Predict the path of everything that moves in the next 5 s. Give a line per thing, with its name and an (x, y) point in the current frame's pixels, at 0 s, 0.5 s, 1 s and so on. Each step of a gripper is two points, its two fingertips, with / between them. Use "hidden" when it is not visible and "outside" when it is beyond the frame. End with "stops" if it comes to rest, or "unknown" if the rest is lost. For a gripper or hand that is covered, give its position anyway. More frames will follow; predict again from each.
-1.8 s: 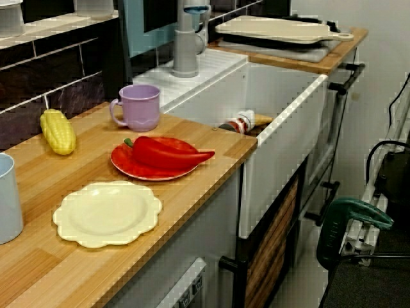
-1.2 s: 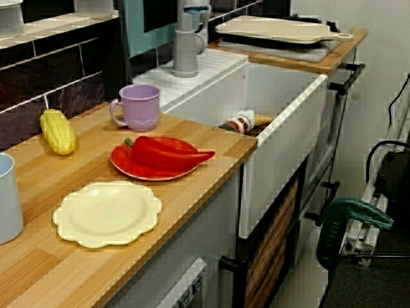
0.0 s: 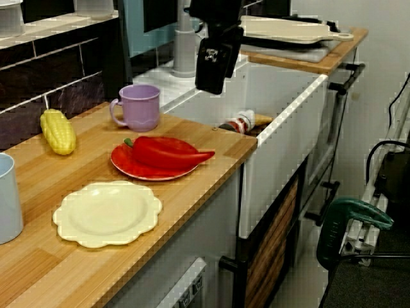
red chili pepper: (167, 154) (167, 154) (167, 154) (167, 154) (167, 154) (168, 153) (170, 152) (169, 151) (151, 150) (134, 149) (116, 164)
black robot gripper: (208, 91)/(222, 76) (183, 117)/(197, 99) (170, 140)/(184, 120) (167, 149)/(182, 129) (163, 158)/(179, 138) (164, 162)/(179, 143) (168, 163)/(180, 146) (168, 164)/(179, 148) (150, 164)/(163, 148) (132, 164)/(147, 147) (114, 181)/(130, 163)

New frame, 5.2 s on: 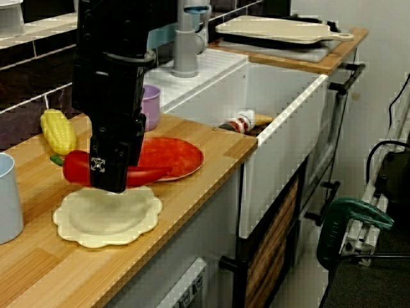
red chili pepper: (110, 171) (112, 193) (111, 202) (110, 206) stops
black robot gripper: (107, 190)/(123, 171) (111, 211)/(127, 190) (109, 222)/(127, 196) (109, 206)/(128, 178) (111, 172)/(129, 144) (122, 145)/(142, 121) (133, 118)/(156, 97) (140, 96)/(169, 79) (145, 76)/(182, 65) (143, 75)/(180, 64) (141, 74)/(178, 64)

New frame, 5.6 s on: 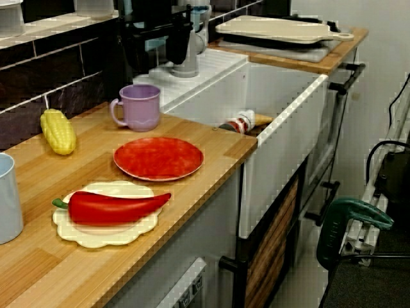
purple cup: (138, 108) (138, 108) (138, 108) (138, 108) (138, 108) (144, 110) (150, 113) (166, 86) (183, 58) (211, 61) (240, 64)
black robot gripper: (138, 73)/(176, 63) (137, 78)/(173, 68) (136, 83)/(169, 73) (141, 92)/(172, 81) (146, 100)/(174, 89) (152, 100)/(171, 93) (158, 100)/(167, 98) (175, 72)/(184, 70) (191, 44)/(200, 42) (219, 48)/(227, 45) (247, 52)/(255, 49)

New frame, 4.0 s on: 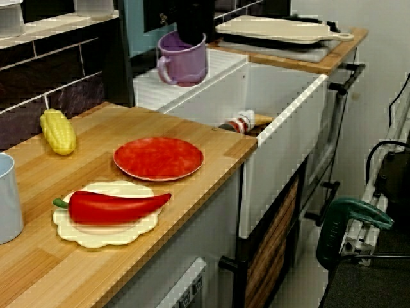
purple cup: (183, 58) (211, 61) (240, 64) (254, 77) (238, 105) (220, 128) stops
black robot gripper: (191, 44)/(200, 42) (219, 48)/(227, 45) (247, 52)/(255, 49) (259, 62)/(266, 57) (246, 75)/(261, 68) (227, 89)/(250, 78) (200, 102)/(223, 87) (176, 118)/(198, 100) (160, 147)/(180, 124) (144, 175)/(161, 148) (129, 194)/(146, 165)

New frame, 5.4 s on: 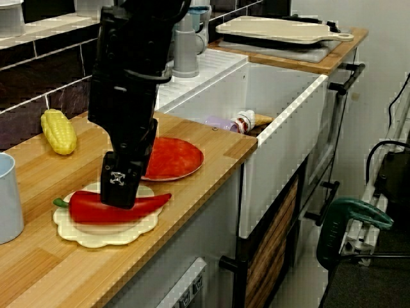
red chili pepper: (110, 207) (110, 207) (110, 207) (109, 208) (112, 195) (122, 161) (136, 141) (150, 123) (165, 105) (163, 124) (161, 143)
black robot gripper: (117, 207)/(135, 177) (111, 215)/(128, 186) (104, 224)/(122, 194) (101, 226)/(117, 201) (105, 211)/(118, 192) (115, 178)/(128, 159) (128, 156)/(141, 138) (143, 136)/(155, 120) (157, 117)/(168, 103) (156, 135)/(167, 121) (157, 149)/(168, 134)

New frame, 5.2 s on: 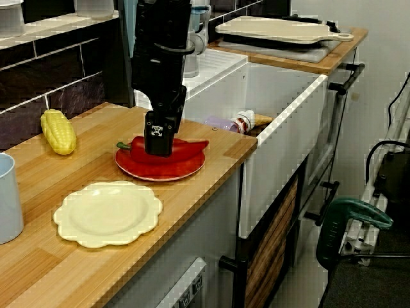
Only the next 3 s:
black robot gripper: (158, 155)/(168, 140) (142, 153)/(158, 132) (101, 159)/(133, 141) (61, 166)/(108, 149) (41, 161)/(95, 144) (26, 156)/(83, 138) (9, 160)/(67, 140)

